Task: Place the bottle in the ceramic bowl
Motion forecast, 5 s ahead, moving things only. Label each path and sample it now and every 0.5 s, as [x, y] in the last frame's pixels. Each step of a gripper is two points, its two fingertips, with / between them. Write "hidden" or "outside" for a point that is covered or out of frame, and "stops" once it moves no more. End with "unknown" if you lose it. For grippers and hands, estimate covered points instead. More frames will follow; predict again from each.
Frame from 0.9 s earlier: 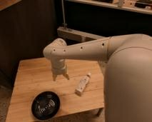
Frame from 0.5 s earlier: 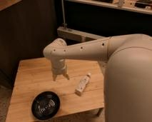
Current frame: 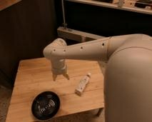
white patterned bottle: [83, 85] [83, 85] [83, 85] [83, 85] [83, 85] [83, 85] [83, 85] [83, 85] [83, 85] [81, 83] [73, 78]
robot's right gripper: [53, 80]/[68, 78] [53, 80]/[68, 78] [53, 80]/[68, 78] [61, 76]/[75, 76] [74, 75]/[87, 79] [80, 80]/[93, 85] [80, 80]/[92, 86] [79, 79]/[90, 85] [77, 80]/[87, 85] [79, 82]/[82, 84] [73, 78]/[74, 79]

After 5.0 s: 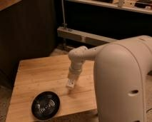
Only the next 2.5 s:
white patterned bottle: [73, 78] [51, 78] [49, 85] [48, 92] [48, 97] [49, 101]
robot's right gripper: [73, 78]/[74, 79] [50, 77]/[51, 77] [38, 86]/[39, 85] [44, 95]/[48, 91] [43, 99]/[57, 89] [42, 100]/[57, 89]

